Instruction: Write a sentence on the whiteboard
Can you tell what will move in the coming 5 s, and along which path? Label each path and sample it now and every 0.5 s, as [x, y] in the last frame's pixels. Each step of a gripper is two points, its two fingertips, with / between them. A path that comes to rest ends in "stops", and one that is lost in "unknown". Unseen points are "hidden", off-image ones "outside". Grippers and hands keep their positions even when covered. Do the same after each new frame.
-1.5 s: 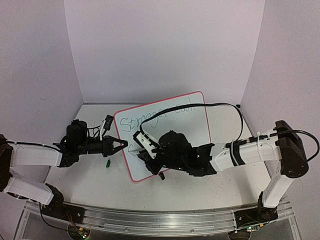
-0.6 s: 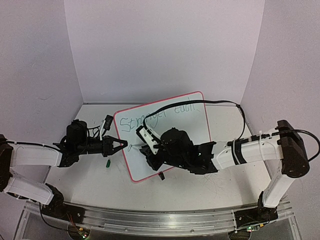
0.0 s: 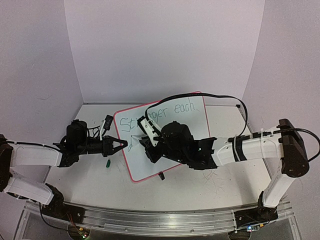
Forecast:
white marker pen: [142, 140] [143, 143] [144, 147] [146, 150] [149, 148] [150, 146] [149, 145] [148, 148] [150, 148] [151, 146] [151, 145]
right gripper: [139, 141]/[142, 137] [140, 145]/[142, 141] [141, 148]/[143, 144] [142, 152]/[144, 148] [146, 150]/[148, 146] [147, 148]/[149, 144] [145, 147]/[148, 143] [145, 150]/[147, 146] [146, 150]/[148, 146] [148, 147]/[150, 143] [148, 147]/[150, 143]

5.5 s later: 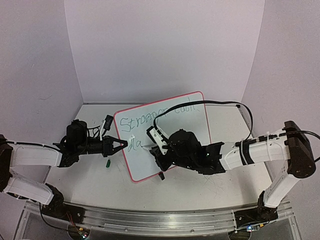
white marker pen: [153, 149] [154, 145] [154, 143] [154, 145] [155, 142] [156, 144] [157, 153] [153, 151] [160, 145] [164, 141] [190, 109]
right gripper: [150, 151]/[151, 147] [150, 147]/[153, 143] [151, 145]/[153, 141] [151, 146]/[153, 143] [152, 144]/[154, 140] [153, 145]/[155, 141] [154, 155]/[156, 151] [150, 153]/[152, 149] [157, 147]/[160, 143] [161, 143]/[164, 139] [187, 110]/[190, 106]

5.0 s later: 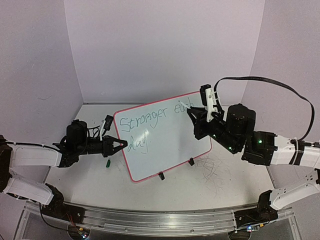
white marker pen: [190, 109] [201, 106] [200, 107] [199, 107] [198, 109] [198, 110] [198, 111] [197, 112] [193, 115] [190, 116] [180, 122]
left gripper: [127, 142]/[127, 145] [125, 140]/[125, 143] [113, 133]/[113, 136] [103, 153]/[104, 156] [107, 159]/[108, 164] [110, 160]/[110, 167] [111, 161]/[111, 167] [109, 158]/[108, 164] [111, 162]/[110, 167] [106, 153]/[105, 157] [114, 147]/[113, 150]
right gripper: [187, 110]/[190, 106] [198, 107]/[202, 104] [197, 109]/[201, 105] [197, 109]/[200, 105] [195, 111]/[199, 107] [194, 112]/[198, 108] [194, 112]/[198, 108] [194, 113]/[198, 109] [190, 116]/[193, 113] [188, 118]/[191, 114] [178, 123]/[180, 119]

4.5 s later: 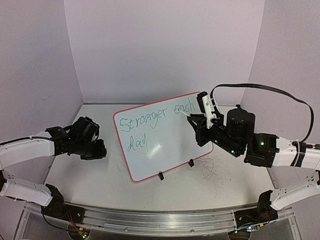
white marker pen: [190, 116] [179, 122] [169, 128] [158, 134] [157, 140] [157, 141] [157, 143] [157, 144] [156, 146] [154, 148] [153, 149]
green marker cap: hidden hidden hidden [132, 137] [138, 144] [140, 147] [141, 149] [141, 151] [141, 152] [141, 153] [140, 155]
left gripper: [106, 152]/[105, 155] [114, 146]/[114, 150] [123, 141]/[123, 144] [131, 136]/[131, 140] [137, 143]/[137, 147] [138, 146]/[138, 150] [139, 148]/[139, 152] [140, 150]/[140, 153] [140, 151]/[140, 155] stops
right gripper: [187, 118]/[190, 114] [177, 124]/[180, 120] [168, 130]/[169, 126] [158, 135]/[159, 131] [158, 141]/[159, 137] [158, 142]/[158, 138] [157, 144]/[157, 140] [156, 145]/[157, 141] [154, 147]/[154, 143] [152, 150]/[152, 146] [149, 152]/[149, 148]

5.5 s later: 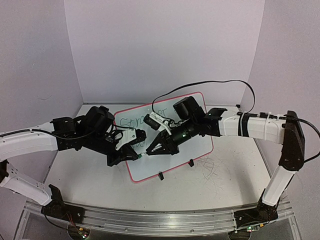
white marker pen: [151, 151] [149, 152] [146, 155] [144, 157] [146, 156] [206, 121] [237, 145] [230, 151] [227, 154] stops
green marker cap: [138, 157] [135, 158] [134, 160] [132, 162] [135, 160] [198, 119] [231, 143] [227, 147] stops
left gripper: [138, 155]/[138, 158] [135, 157]/[135, 160] [134, 155]/[134, 160] [132, 154]/[133, 159] [129, 150]/[132, 157] [116, 115]/[127, 131] [114, 121]/[129, 131] [110, 118]/[123, 127] [110, 116]/[123, 126] [94, 95]/[102, 102] [77, 72]/[80, 77]
right gripper: [146, 154]/[146, 150] [144, 155]/[144, 152] [143, 157]/[143, 154] [141, 159]/[142, 155] [144, 159]/[145, 155] [204, 124]/[206, 120] [231, 149]/[232, 143] [227, 152]/[229, 147] [230, 148]/[231, 143] [258, 112]/[260, 108] [287, 74]/[290, 70]

